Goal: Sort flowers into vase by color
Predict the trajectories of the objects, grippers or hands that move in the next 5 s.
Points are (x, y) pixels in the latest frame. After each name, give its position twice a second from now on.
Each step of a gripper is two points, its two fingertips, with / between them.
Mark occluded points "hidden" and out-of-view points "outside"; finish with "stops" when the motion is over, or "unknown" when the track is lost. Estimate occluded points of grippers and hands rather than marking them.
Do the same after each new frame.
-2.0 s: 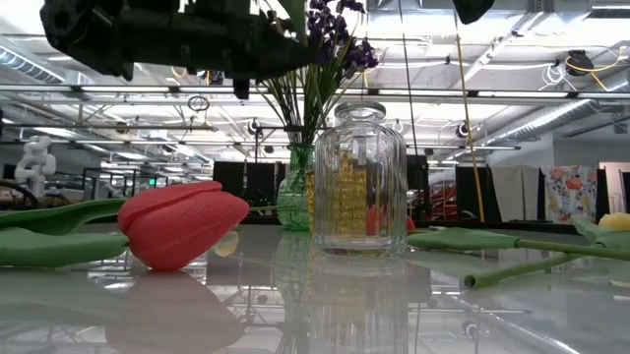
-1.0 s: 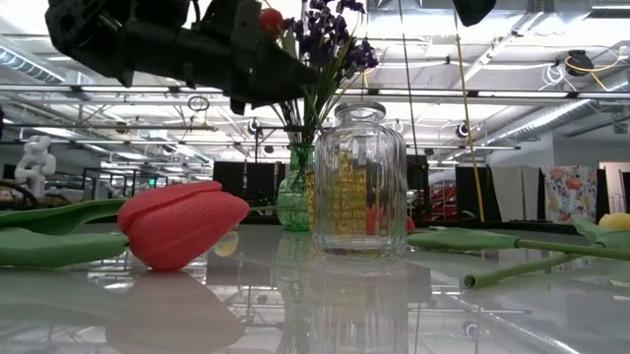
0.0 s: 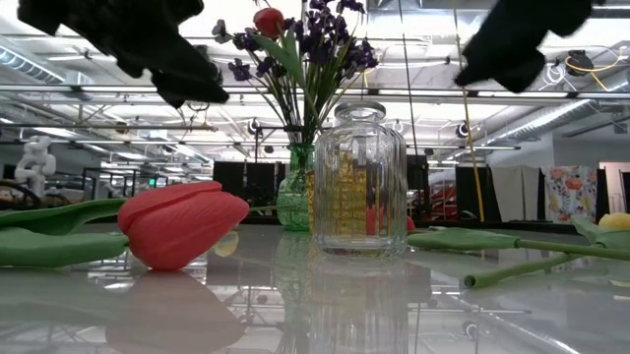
red tulip with green leaves: (477, 239) (477, 239) (477, 240) (470, 234) (457, 224) (451, 170) (455, 99) hidden hidden hidden (358, 3)
robot's left gripper: (224, 98)/(210, 78) (218, 85)/(203, 64) (219, 82)/(204, 61) (219, 83)/(204, 61) (219, 82)/(204, 61) (220, 82)/(204, 62) (230, 59)/(215, 35) outside outside outside outside
robot's right gripper: (465, 63)/(458, 87) (492, 192)/(493, 206) (483, 221)/(488, 227) (491, 263)/(497, 257) (489, 252)/(490, 252) (492, 182)/(492, 182) (473, 19)/(473, 19) outside outside outside outside

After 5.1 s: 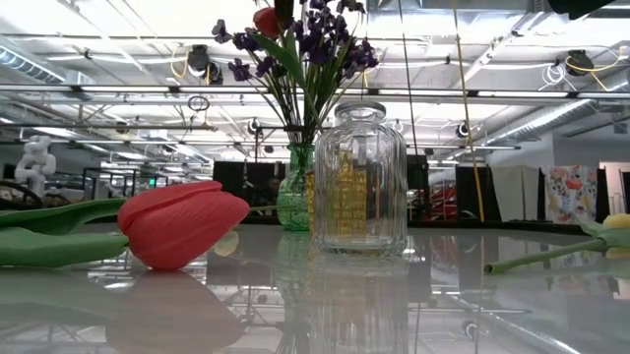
red tulip with green leaves: (358, 3) (352, 6) (338, 11) (324, 17) (325, 21) (328, 23) (337, 29) (356, 41) (362, 47) (360, 58) (359, 69)
robot's right gripper: outside outside outside outside outside outside outside outside (365, 17)/(365, 17) (356, 43)/(356, 43) (349, 64)/(350, 67)

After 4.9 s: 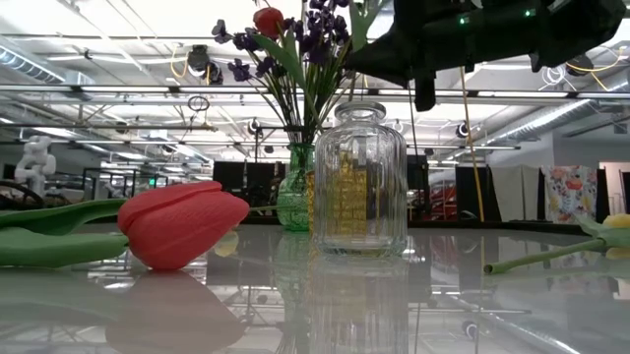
red tulip with green leaves: (357, 67) (364, 79) stops
red tulip with green leaves: (113, 231) (113, 231) (113, 231) (113, 231) (113, 231) (113, 231) (113, 231) (113, 231) (128, 134) hidden (196, 5)
robot's left gripper: outside outside outside (150, 13)/outside outside outside outside outside outside outside outside
robot's right gripper: (349, 63)/(350, 65) (349, 63)/(355, 76) (386, 23)/(392, 51) outside/(433, 2) outside/(434, 2) outside/(434, 1) outside/(434, 1) outside/(434, 1) outside outside outside

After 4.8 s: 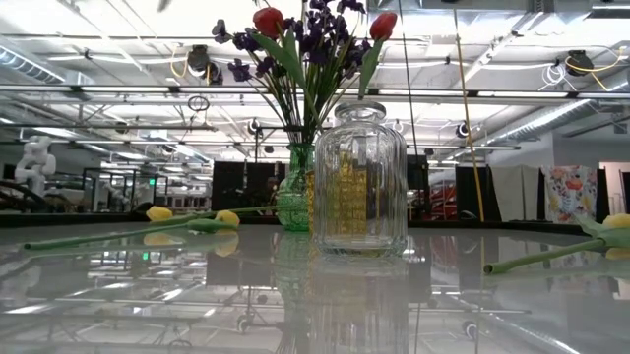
red tulip with green leaves: (164, 4) (244, 6) (260, 9) (265, 12) (269, 14) (277, 15) (307, 23) (350, 48) (349, 52) (344, 55) (344, 57)

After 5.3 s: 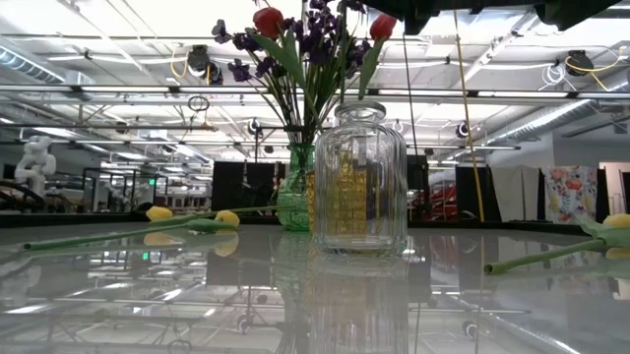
yellow tulip with green leaves: (157, 229) (157, 229) (157, 229) (157, 229) (157, 229) (157, 229) (157, 229) (157, 229) (148, 209) (133, 177) hidden
robot's left gripper: outside outside outside outside (193, 57)/(203, 37) (178, 177)/(204, 178) (168, 209)/(198, 213) (167, 228)/(191, 232) (169, 227)/(170, 228) (88, 176)/(89, 176) outside
robot's right gripper: outside (337, 11)/(338, 14) (342, 30)/(345, 41) outside outside outside outside outside outside outside outside

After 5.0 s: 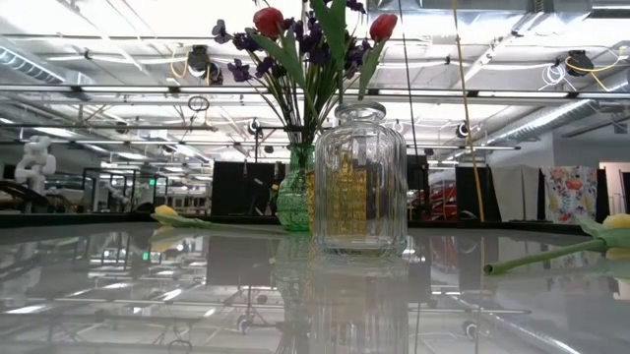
yellow tulip with green leaves: hidden hidden hidden hidden hidden hidden (358, 32) (358, 44) (357, 63) (357, 83) (358, 106)
robot's right gripper: outside outside outside outside outside outside outside outside outside outside outside/(344, 3)

